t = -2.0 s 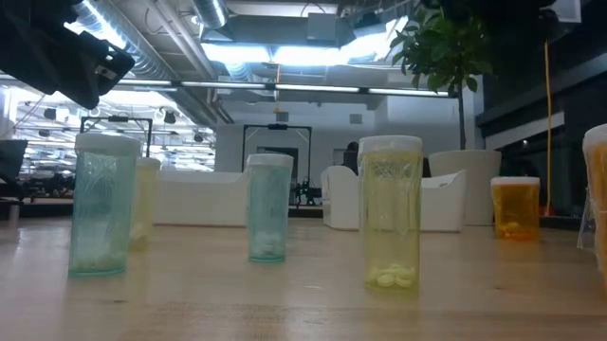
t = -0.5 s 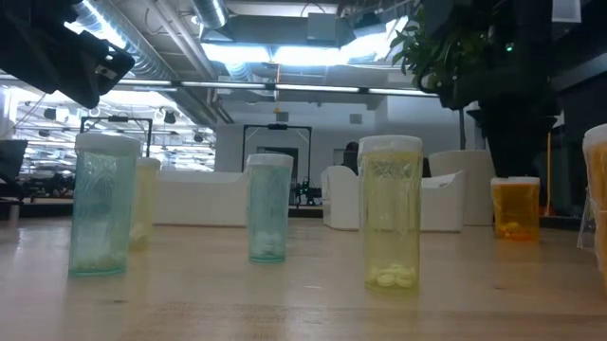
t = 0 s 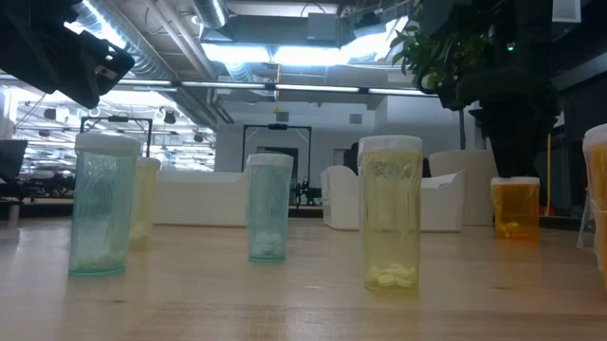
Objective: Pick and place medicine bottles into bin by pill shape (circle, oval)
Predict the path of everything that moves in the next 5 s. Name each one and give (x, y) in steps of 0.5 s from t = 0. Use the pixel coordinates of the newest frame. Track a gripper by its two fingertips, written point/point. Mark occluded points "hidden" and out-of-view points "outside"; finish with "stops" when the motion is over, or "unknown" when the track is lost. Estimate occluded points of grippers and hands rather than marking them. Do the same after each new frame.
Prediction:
short orange pill bottle: (516, 208) (516, 208) (514, 208) (496, 193) (442, 165) (409, 150) hidden hidden hidden hidden hidden
right gripper: (517, 177)/(515, 188) (511, 184)/(518, 192) (508, 197)/(515, 199) (491, 188)/(499, 187) (437, 158)/(449, 159) (400, 150)/(417, 152) (396, 168)/(416, 169) (391, 187)/(414, 186) outside outside outside

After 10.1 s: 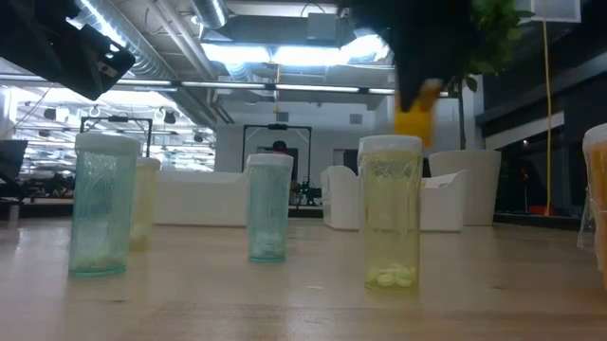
orange pill bottle: (416, 114) (351, 146) (352, 175) (353, 188) hidden hidden hidden hidden hidden hidden hidden
left gripper: (94, 99)/(101, 93) (94, 99)/(101, 93) (94, 99)/(101, 93) (94, 99)/(101, 93) (92, 99)/(100, 93) (82, 98)/(94, 93) (73, 96)/(88, 93) stops
right gripper: (404, 112)/(432, 102) (340, 143)/(365, 137) (337, 171)/(364, 167) (338, 180)/(369, 176) (346, 165)/(377, 162) (394, 101)/(414, 94) (422, 63)/(436, 53) outside outside outside outside

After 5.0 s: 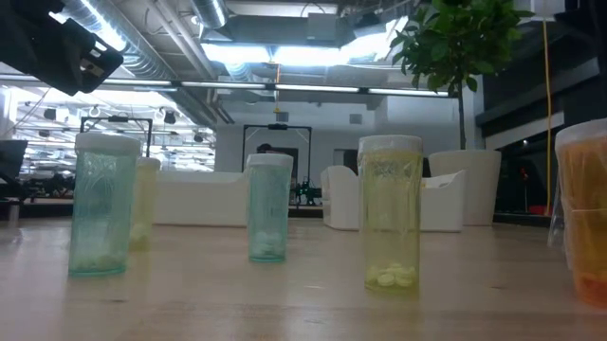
taped orange pill bottle: (595, 212) (586, 214) (578, 216) (566, 225) (568, 228) (566, 228) (566, 228) (567, 228) (552, 227) (525, 226) (502, 223)
right gripper: outside outside (560, 116)/(605, 137) (518, 93)/(547, 81) (520, 42)/(543, 25) outside outside outside outside outside (541, 227)/(491, 192)

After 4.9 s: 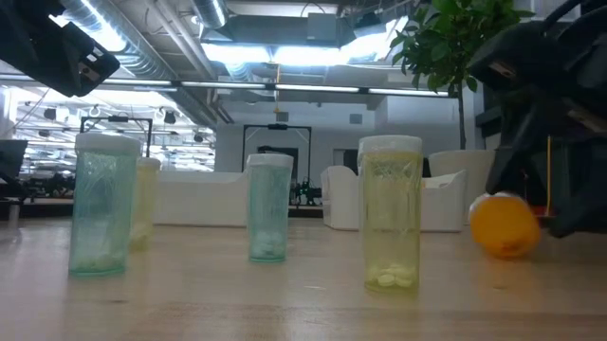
taped orange pill bottle: (504, 224) (496, 219) (487, 214) (469, 187) (452, 166) (440, 175) (437, 194) (431, 200) (418, 203) (411, 208) (405, 213)
right gripper: (548, 228)/(492, 191) (512, 223)/(486, 193) (476, 217)/(479, 195) (436, 189)/(461, 174) (420, 161)/(443, 157) (410, 171)/(432, 166) (407, 193)/(430, 186) (402, 199)/(426, 192) (393, 199)/(419, 192) (390, 195)/(418, 190) (388, 189)/(419, 188)

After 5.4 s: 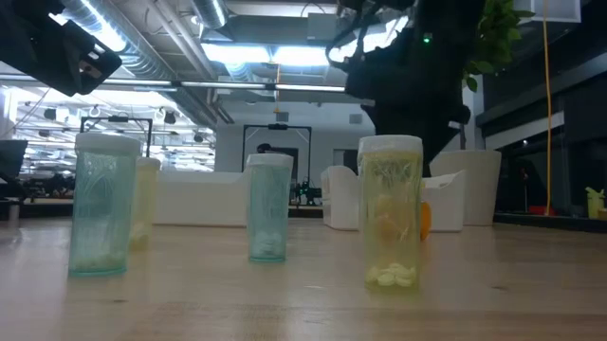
taped orange pill bottle: (400, 217) (400, 217) (400, 217) (417, 195) (438, 167) (460, 140) (451, 178) (420, 196) (416, 202) stops
right gripper: (387, 185)/(420, 186) (374, 201)/(414, 201) (380, 225)/(407, 220) (395, 204)/(419, 200) (411, 171)/(436, 170) (427, 138)/(452, 140) (415, 178)/(441, 176) (391, 197)/(416, 192) (388, 203)/(414, 197) (384, 197)/(415, 193) (381, 191)/(417, 188)

